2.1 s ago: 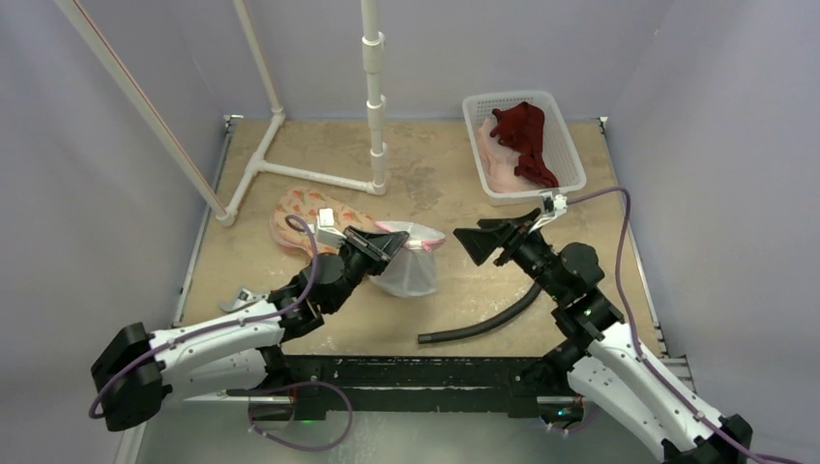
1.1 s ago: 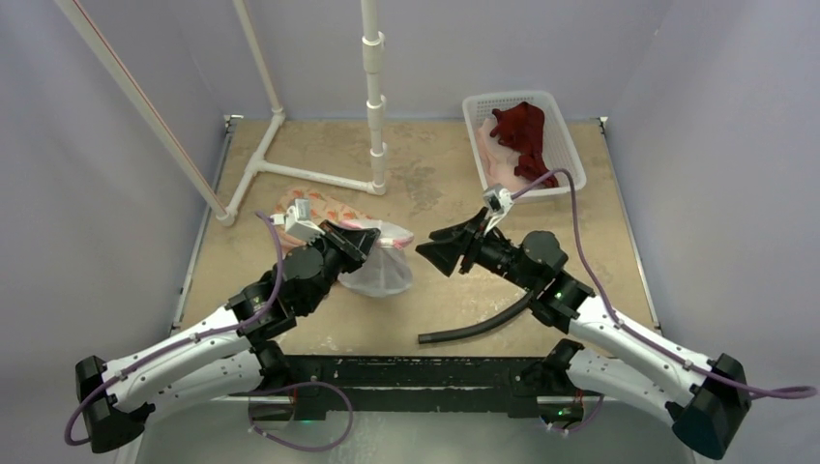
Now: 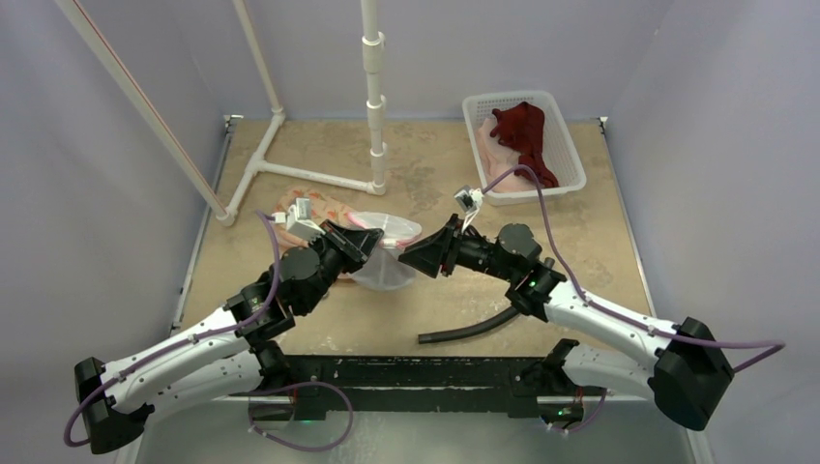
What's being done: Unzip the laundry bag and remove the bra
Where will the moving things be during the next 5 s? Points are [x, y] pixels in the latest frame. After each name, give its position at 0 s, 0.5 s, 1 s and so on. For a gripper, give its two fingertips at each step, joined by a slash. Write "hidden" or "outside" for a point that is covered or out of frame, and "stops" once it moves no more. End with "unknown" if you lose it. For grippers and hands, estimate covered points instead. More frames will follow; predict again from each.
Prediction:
white mesh laundry bag with pink zipper: [384, 250] [384, 251] [385, 251] [386, 251] [386, 252] [390, 256] [410, 254] [429, 252] [442, 251] stops
robot's left gripper: [380, 230]/[381, 230] [380, 230]/[381, 230] [381, 230]/[382, 229] [382, 230]/[383, 229] [382, 231]/[382, 230] [394, 238]/[395, 238] [422, 231]/[423, 231] [400, 247]/[417, 243] [419, 279]/[436, 266] [434, 262]/[446, 246] [436, 244]/[437, 243]
robot's right gripper: [399, 255]/[404, 249] [398, 254]/[403, 248] [399, 250]/[401, 248] [398, 250]/[399, 248] [402, 249]/[402, 249] [425, 244]/[425, 244] [462, 240]/[462, 240] [465, 251]/[465, 251] [462, 256]/[462, 256] [461, 257]/[461, 257] [456, 261]/[456, 261]

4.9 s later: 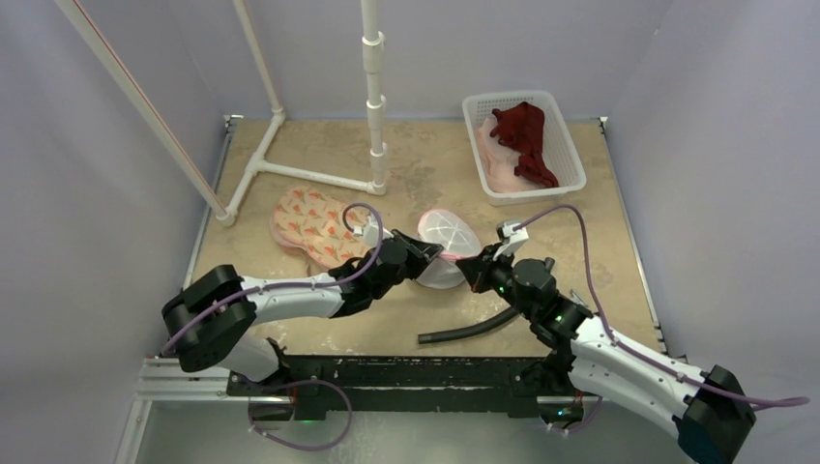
white mesh laundry bag with pink zipper: [446, 247] [431, 245] [418, 244] [430, 245] [442, 246] [448, 246] [449, 245] [450, 245] [441, 244] [432, 243] [432, 242]
robot's left gripper: [439, 247]/[440, 246] [412, 231]/[412, 230] [405, 234]/[406, 234] [416, 233]/[417, 233] [440, 213]/[442, 213] [400, 250]/[417, 243] [421, 271]/[437, 257] [438, 261]/[451, 246] [440, 245]/[441, 244] [423, 231]/[424, 230] [410, 231]/[411, 230]

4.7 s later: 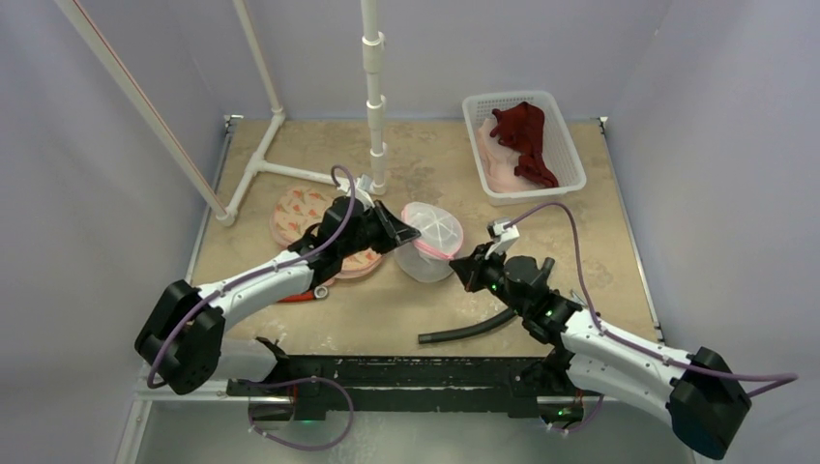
white mesh laundry bag with pink zipper: [428, 242] [435, 242] [442, 242] [449, 242] [450, 242] [451, 242] [450, 242] [440, 241] [425, 240] stops
robot's left gripper: [417, 232]/[417, 232] [409, 231]/[410, 231] [433, 210]/[434, 210] [400, 240]/[416, 236] [419, 253]/[435, 239] [442, 255]/[457, 239] [448, 248]/[450, 246] [431, 232]/[432, 231] [416, 230]/[417, 230] [414, 227]/[415, 226] [435, 212]/[436, 212]
robot's right gripper: [451, 260]/[451, 260] [462, 251]/[462, 251] [471, 246]/[471, 246] [462, 256]/[462, 256] [462, 256]/[462, 256] [462, 256]/[462, 256] [461, 257]/[461, 257] [454, 259]/[454, 259] stops

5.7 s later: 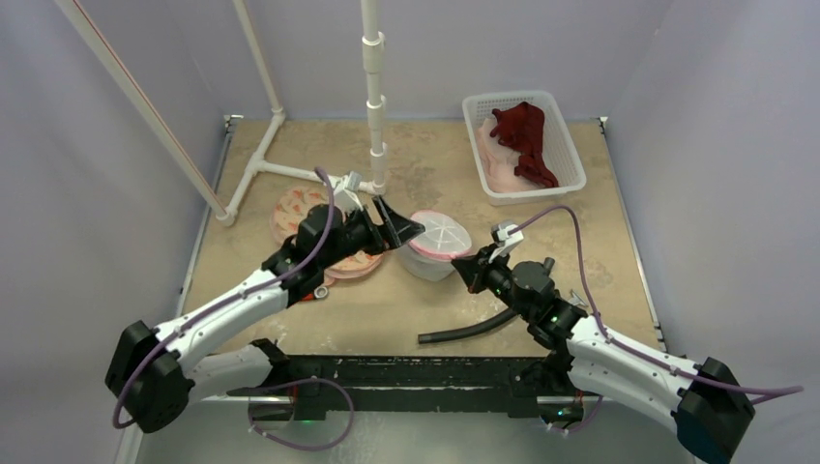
white mesh laundry bag with pink zipper: [434, 245] [439, 244] [438, 242] [431, 243] [422, 245] [416, 242] [422, 235] [443, 226] [434, 247] [441, 245] [442, 245]
robot's left gripper: [402, 233]/[423, 227] [424, 272]/[445, 255] [432, 249]/[450, 233] [438, 251]/[444, 245] [432, 235]/[433, 234] [417, 230]/[418, 229] [421, 224]/[422, 223] [437, 223]/[438, 223] [399, 251]/[417, 246] [415, 265]/[433, 252] [426, 255]/[446, 238]

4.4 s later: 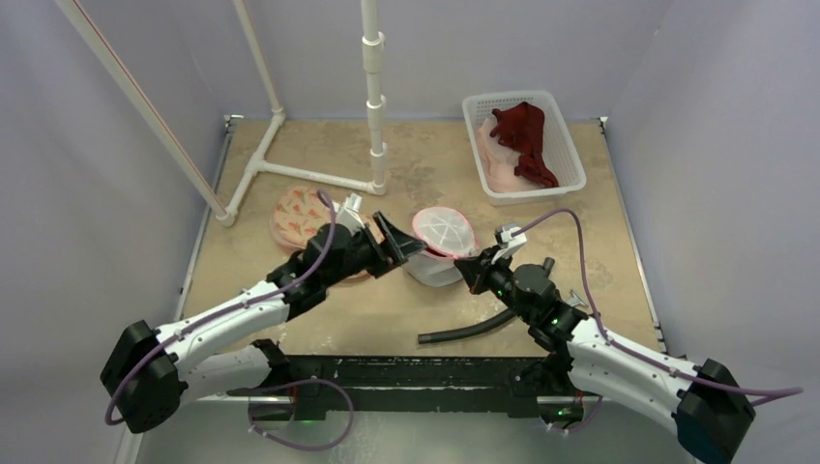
white mesh laundry bag with pink zipper: [441, 245] [442, 245] [441, 244] [439, 244] [436, 244] [431, 246] [425, 247] stops
robot's left gripper: [408, 256]/[425, 244] [424, 257]/[445, 240] [429, 247]/[439, 238] [431, 240]/[432, 239] [418, 234]/[419, 234] [413, 235]/[414, 235] [381, 253]/[403, 248] [381, 236]/[404, 236] [394, 233]/[417, 234] [399, 239]/[417, 239] [410, 239]/[414, 239]
robot's right gripper: [456, 260]/[456, 260] [455, 260]/[455, 260] [454, 261]/[454, 261] [454, 262]/[454, 262] [456, 265]/[456, 265] [443, 260]/[466, 251] [440, 261]/[462, 256] [446, 258]/[467, 253] [450, 266]/[471, 260] stops

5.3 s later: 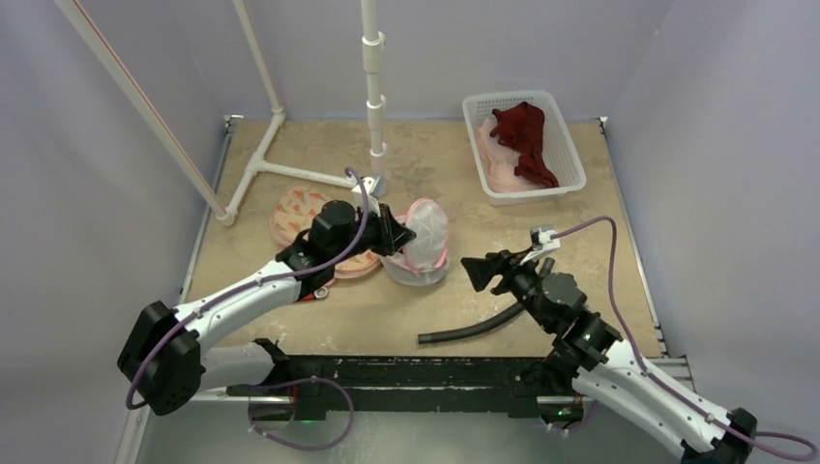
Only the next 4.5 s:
white mesh laundry bag with pink zipper: [418, 245] [433, 263] [438, 271] [442, 278] [442, 278] [441, 267] [444, 263] [444, 282] [444, 278] [442, 258]
robot's left gripper: [414, 234]/[415, 234] [425, 267]/[428, 273] [415, 265]/[422, 272] [401, 259]/[409, 261] [398, 262]/[400, 262] [396, 259]/[397, 259] [400, 250]/[401, 250] [393, 258]/[395, 258] [394, 260]/[395, 260] [390, 246]/[391, 246]
robot's right gripper: [464, 257]/[486, 253] [487, 229]/[512, 225] [469, 241]/[495, 238] [451, 250]/[473, 250] [443, 261]/[456, 261] [449, 246]/[449, 246] [463, 231]/[463, 231] [462, 254]/[469, 253] [464, 252]/[464, 252] [465, 220]/[465, 220]

